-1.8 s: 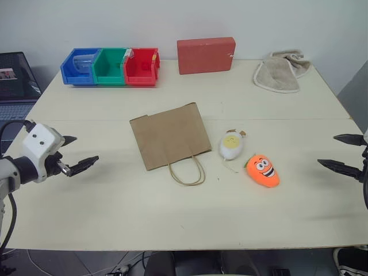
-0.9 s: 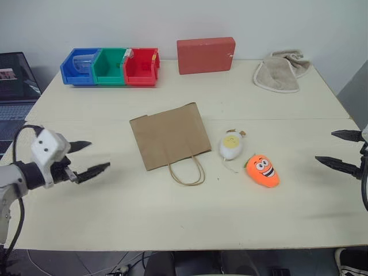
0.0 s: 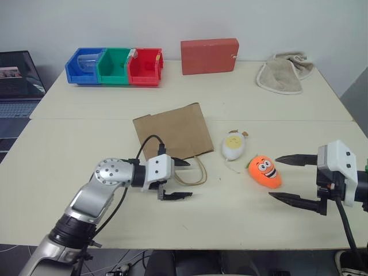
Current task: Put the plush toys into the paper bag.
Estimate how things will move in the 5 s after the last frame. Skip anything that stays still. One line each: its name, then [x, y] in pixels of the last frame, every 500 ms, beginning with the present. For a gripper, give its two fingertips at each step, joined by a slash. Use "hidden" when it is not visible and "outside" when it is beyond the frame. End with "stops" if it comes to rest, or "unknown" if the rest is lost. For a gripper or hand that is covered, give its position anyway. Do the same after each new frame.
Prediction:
brown paper bag: [174, 137] [174, 137] [175, 136] [178, 132] [182, 131] [179, 133] [173, 127] [172, 124] [176, 129] [177, 132] [174, 129]
left gripper: [190, 164]/[193, 194] [191, 162]/[193, 178] [191, 155]/[192, 161] [197, 134]/[197, 136] [203, 122]/[203, 124] [195, 117]/[195, 120] [177, 70]/[178, 73] [172, 59]/[173, 62] [176, 88]/[176, 90] [179, 113]/[179, 115] [175, 111]/[175, 113]
right gripper: [275, 160]/[269, 193] [262, 160]/[255, 194] [250, 159]/[242, 192] [222, 152]/[216, 168] [201, 144]/[200, 146] [188, 150]/[187, 152] [178, 153]/[176, 155] [185, 149]/[183, 153] [201, 142]/[199, 149] [220, 131]/[212, 145] [233, 144]/[224, 169]

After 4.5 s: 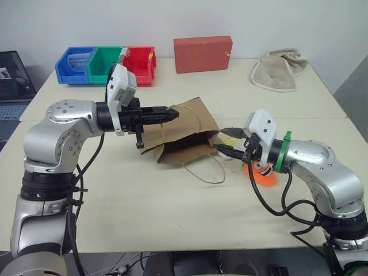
brown paper bag: [177, 132] [174, 129] [177, 128] [179, 128] [183, 128] [185, 128] [187, 128] [187, 128] [185, 128] stops
white egg plush toy: [229, 144] [230, 144] [241, 140] [246, 139] [206, 140] [194, 140] [189, 140] [186, 140] [185, 140] stops
orange carrot plush toy: [260, 170] [261, 170] [263, 171] [265, 171] [265, 171] [265, 171] [265, 171] [265, 170] [254, 161] [218, 142] [196, 129]
left gripper: [179, 113]/[179, 115] [175, 111]/[175, 113] [178, 110]/[178, 112] [183, 109]/[183, 111] [192, 109]/[192, 111] [195, 108]/[195, 111] [196, 108]/[196, 110] [195, 107]/[195, 110] [192, 106]/[192, 108] [189, 100]/[189, 102] [188, 96]/[188, 98]
right gripper: [220, 131]/[212, 145] [233, 144]/[224, 169] [243, 139]/[239, 154] [252, 139]/[251, 147] [211, 139]/[210, 146] [216, 141]/[213, 156] [233, 143]/[227, 168] [252, 151]/[246, 177] [257, 156]/[256, 171] [223, 140]/[225, 151] [198, 127]/[198, 136]

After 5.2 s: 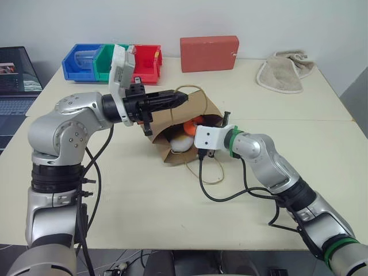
brown paper bag: [183, 127] [183, 126] [181, 126] [181, 126] [186, 127] [192, 128] [194, 130] [192, 128] [193, 128] stops
white egg plush toy: [182, 140] [185, 139] [183, 139] [183, 139] [184, 142] [185, 144] [188, 145] hidden hidden hidden hidden
orange carrot plush toy: [194, 125] [198, 121] [198, 122] [198, 123] [203, 126] [207, 129] [209, 131] hidden hidden hidden hidden
left gripper: [188, 96]/[188, 98] [189, 95]/[189, 97] [190, 93]/[190, 96] [190, 92]/[190, 94] [191, 76]/[191, 78] [191, 59]/[192, 62] [191, 66]/[193, 71] [160, 64]/[171, 80] [147, 103]/[156, 121] [151, 125]/[158, 145] [165, 123]/[175, 144]
right gripper: [194, 122]/[194, 132] [196, 119]/[194, 129] [213, 138]/[205, 155] [224, 156]/[210, 177] [229, 144]/[221, 157] [234, 131]/[231, 137] [239, 120]/[235, 125] [257, 88]/[242, 105] [255, 110]/[244, 138] [243, 128]/[237, 162] [237, 132]/[231, 167]

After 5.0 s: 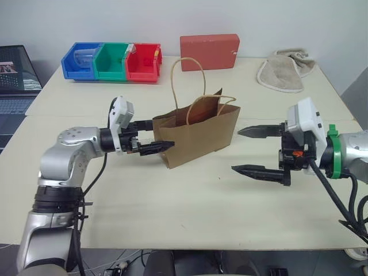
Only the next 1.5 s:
brown paper bag: [196, 129] [198, 132] [212, 137] [223, 144]
left gripper: [165, 123]/[175, 144] [175, 131]/[177, 132] [187, 132]/[189, 133] [198, 137]/[200, 139]
right gripper: [237, 132]/[231, 167] [235, 125]/[225, 162] [258, 128]/[246, 164] [272, 133]/[257, 170]

